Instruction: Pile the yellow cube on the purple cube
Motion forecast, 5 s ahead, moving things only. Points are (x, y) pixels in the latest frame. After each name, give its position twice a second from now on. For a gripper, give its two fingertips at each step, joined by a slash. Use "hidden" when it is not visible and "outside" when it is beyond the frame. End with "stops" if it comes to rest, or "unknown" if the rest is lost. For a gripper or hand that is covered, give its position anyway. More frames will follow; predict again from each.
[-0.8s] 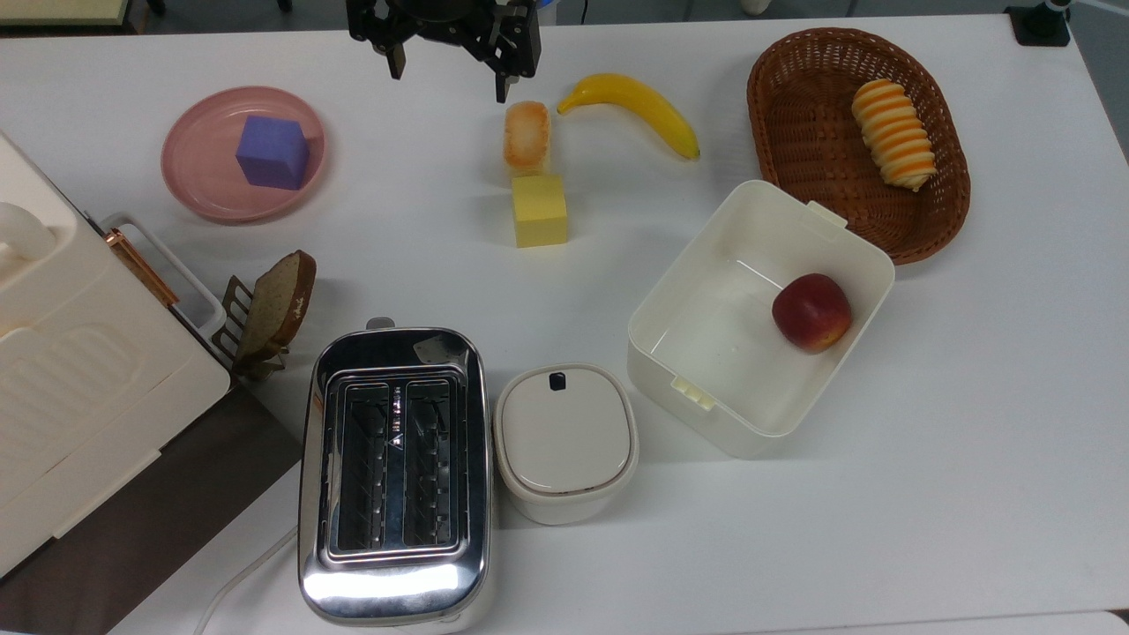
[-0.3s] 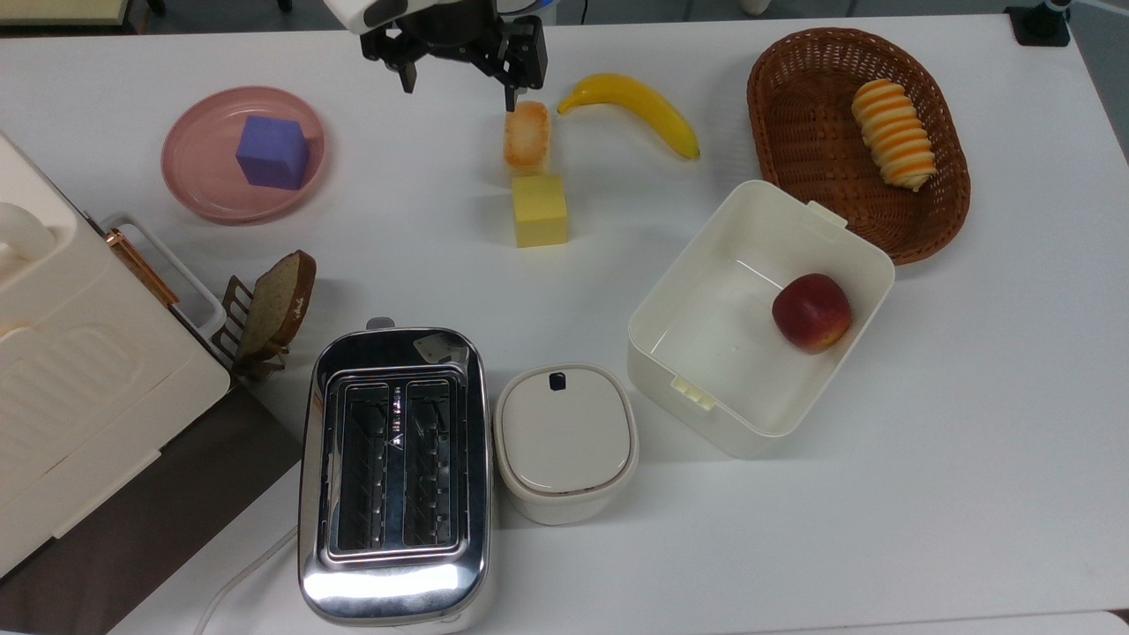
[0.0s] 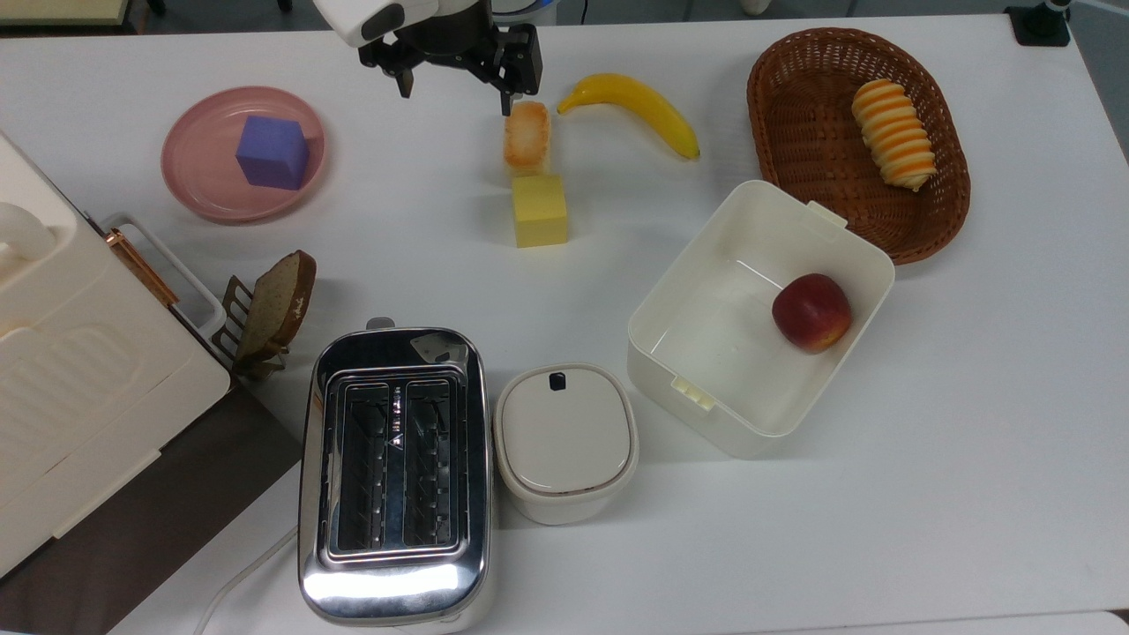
yellow cube: (540, 210) (540, 210) (540, 210) (540, 210) (545, 210) (491, 180) (355, 138) (274, 116) (252, 106) stops
black robot gripper: (406, 97)/(506, 115) (413, 134)/(504, 150) (442, 155)/(527, 169) (482, 179)/(564, 192) (508, 207)/(582, 217) (460, 180)/(524, 187) (322, 136)/(383, 145) (238, 115)/(299, 125) (215, 106)/(276, 116) (199, 108)/(284, 112) (203, 51)/(299, 55)

